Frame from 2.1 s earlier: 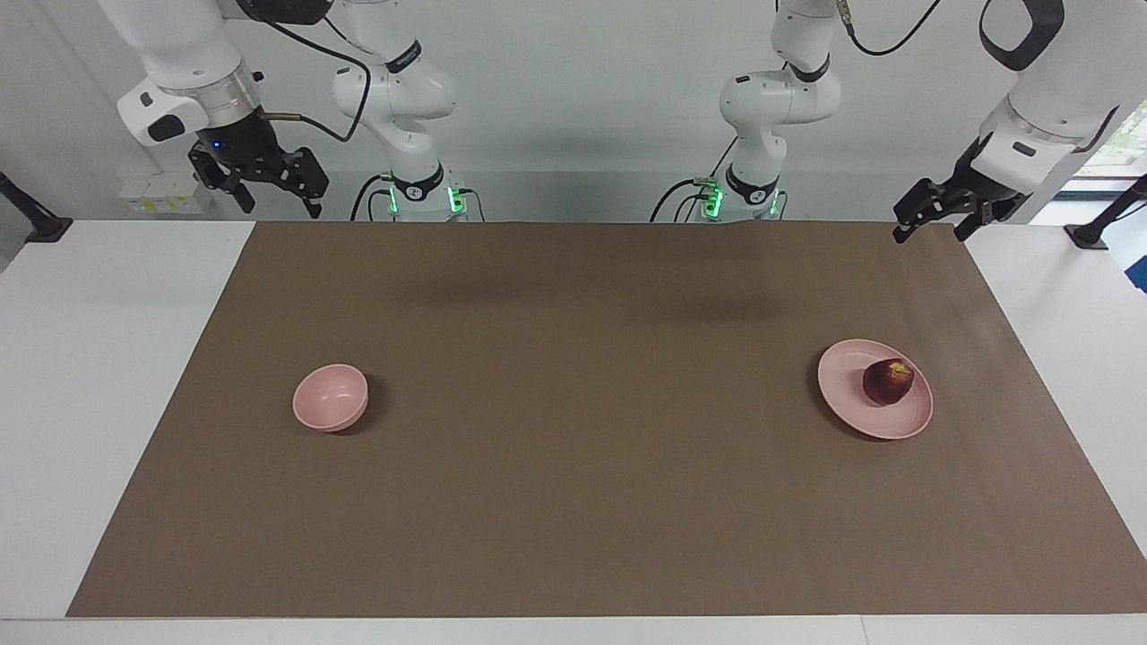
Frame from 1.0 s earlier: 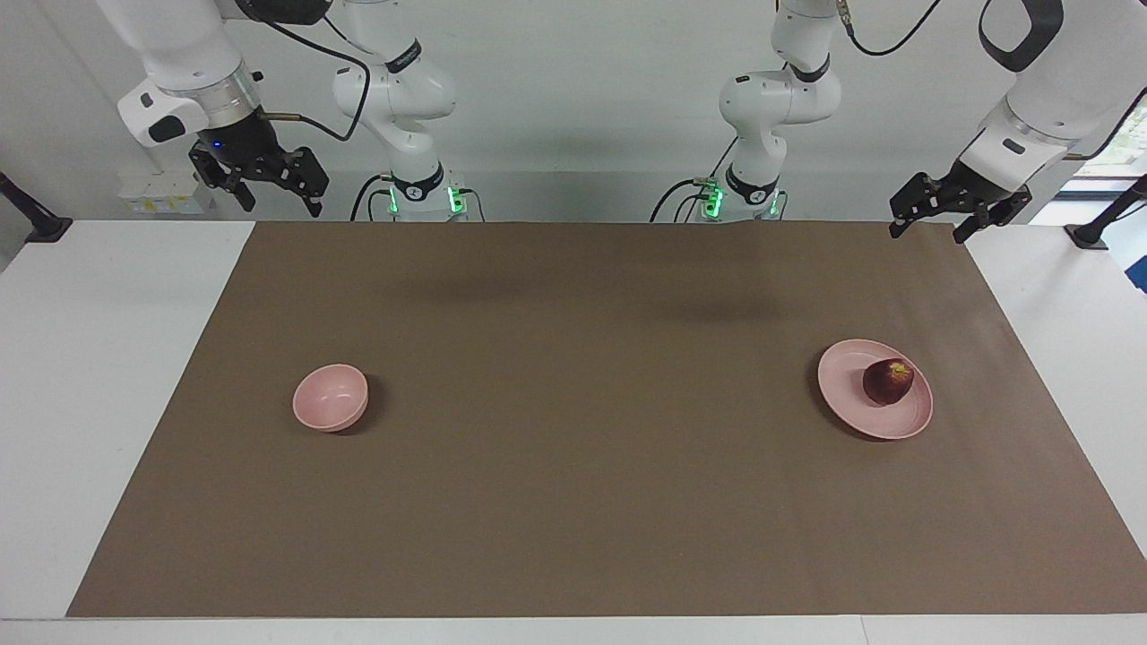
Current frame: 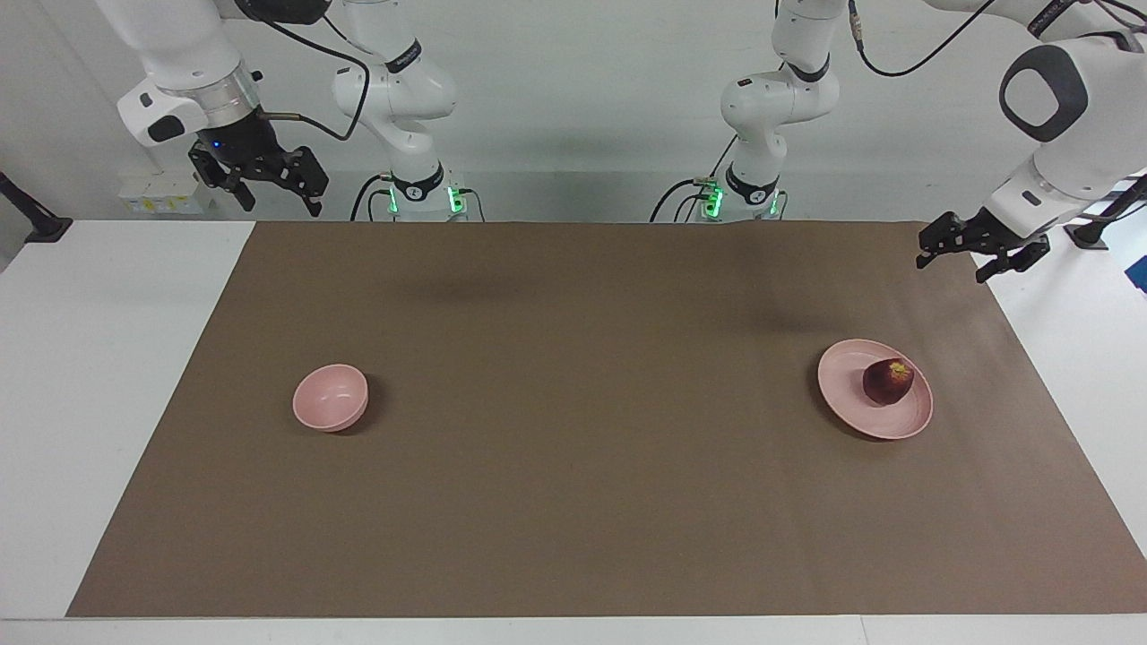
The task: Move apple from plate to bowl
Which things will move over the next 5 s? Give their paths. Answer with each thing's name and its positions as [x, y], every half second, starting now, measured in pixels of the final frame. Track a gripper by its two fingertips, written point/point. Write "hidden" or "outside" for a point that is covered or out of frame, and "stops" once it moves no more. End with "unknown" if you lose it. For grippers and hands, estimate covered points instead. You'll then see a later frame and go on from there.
red apple: [887, 380] [887, 380] [887, 380] [887, 380] [884, 379] [868, 375] [843, 367] [806, 356] [749, 331] [696, 293] [620, 248]
robot's left gripper: [923, 265]/[979, 278] [907, 309]/[961, 321] [887, 361]/[938, 368] [871, 370]/[921, 374] [862, 378]/[910, 380] [857, 377]/[894, 379] [842, 374]/[874, 365] [788, 369]/[809, 351] [739, 344]/[752, 323] [699, 308]/[703, 278] [616, 262]/[627, 228]
robot's right gripper: [250, 204]/[313, 209] [250, 204]/[313, 209] [250, 204]/[313, 209] [250, 204]/[313, 209] [250, 204]/[313, 209] [250, 204]/[313, 209] [258, 205]/[318, 208] [281, 214]/[330, 207] [332, 216]/[370, 203] [370, 219]/[397, 200] [414, 231]/[427, 203]

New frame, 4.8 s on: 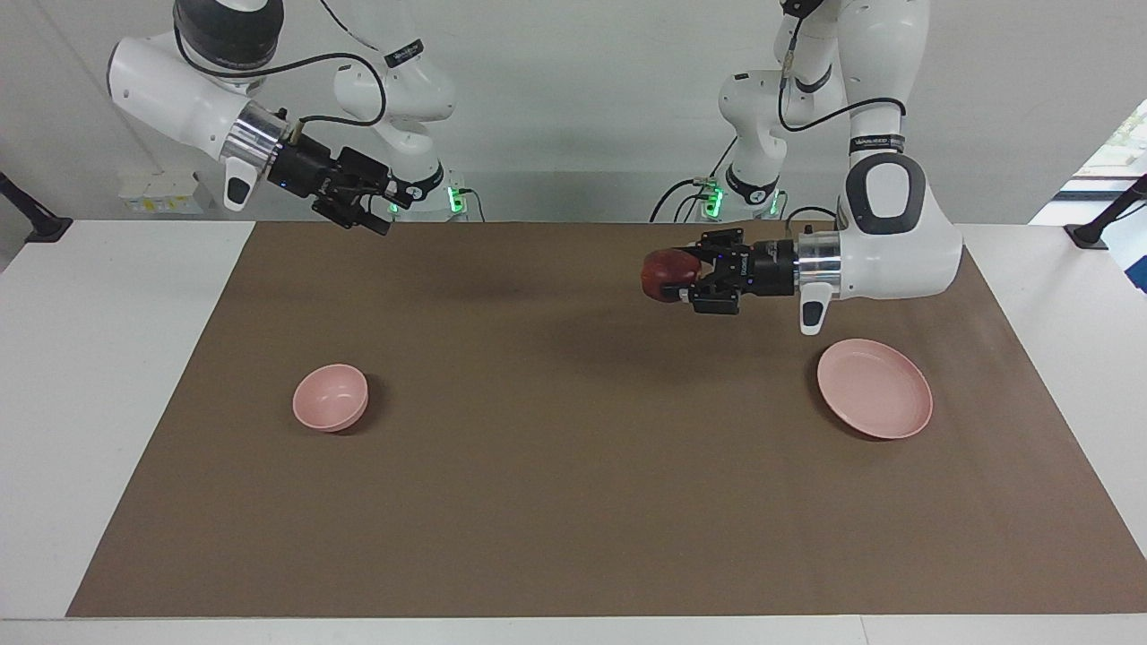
red apple: [670, 274] [569, 221] [519, 205] [481, 197] [470, 204] [462, 195] [461, 195] [461, 197] [461, 206] stops
robot's left gripper: [661, 288]/[667, 256] [558, 237]/[571, 201] [482, 199]/[498, 164] [471, 219]/[482, 181] [461, 221]/[469, 183] [450, 211]/[459, 174] [450, 211]/[459, 174] [450, 210]/[459, 173] [454, 221]/[460, 183] [456, 228]/[461, 190] [457, 233]/[464, 187]
robot's right gripper: [391, 227]/[412, 202] [439, 239]/[449, 212] [466, 239]/[475, 210] [467, 229]/[475, 199] [464, 227]/[471, 198] [465, 227]/[472, 198] [466, 227]/[473, 198] [465, 225]/[473, 195] [472, 221]/[479, 193] stops

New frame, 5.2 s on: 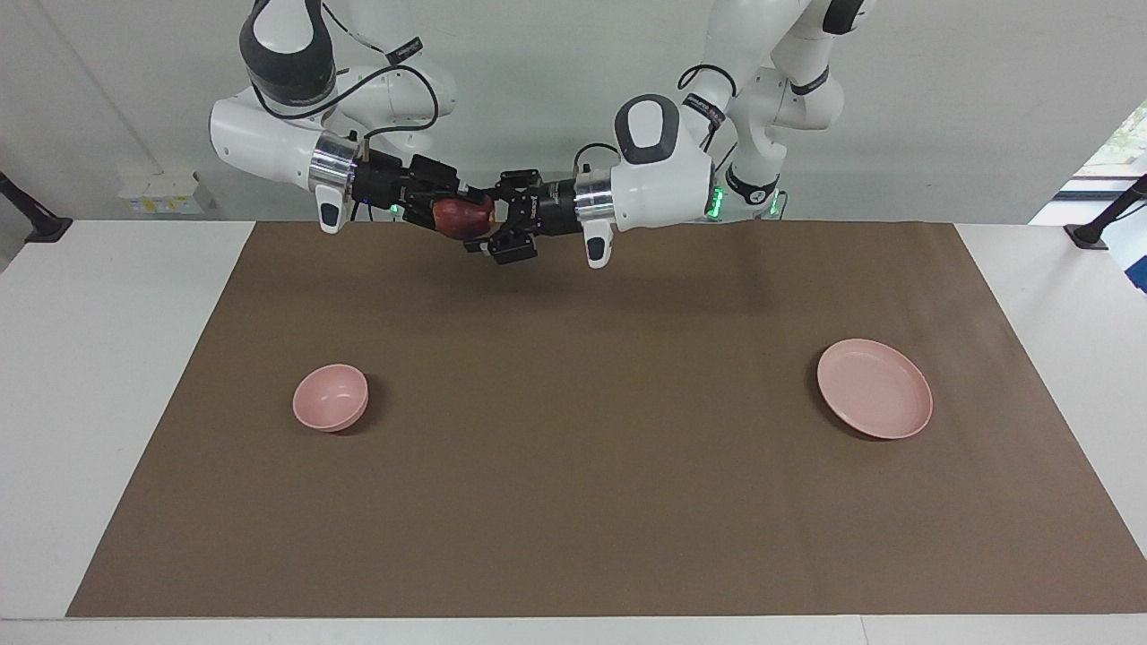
red apple: [462, 215] [435, 247] [363, 303] [315, 356] [320, 392] [326, 400] stops
robot's left gripper: [465, 245]/[472, 199] [527, 296]/[536, 254] [620, 358]/[631, 320] [668, 362]/[677, 325] [769, 355]/[761, 316] [814, 352]/[812, 318] [868, 341]/[881, 316] [883, 321]/[927, 314] [902, 276]/[965, 284] [905, 259]/[970, 264] [904, 256]/[970, 263]
robot's right gripper: [475, 221]/[484, 198] [440, 254]/[458, 239] [350, 305]/[382, 301] [293, 356]/[338, 354] [295, 397]/[340, 394] [308, 400]/[353, 397] [306, 400]/[350, 397] [300, 398]/[355, 395] [291, 390]/[349, 388] [295, 313]/[355, 313] [275, 240]/[339, 241]

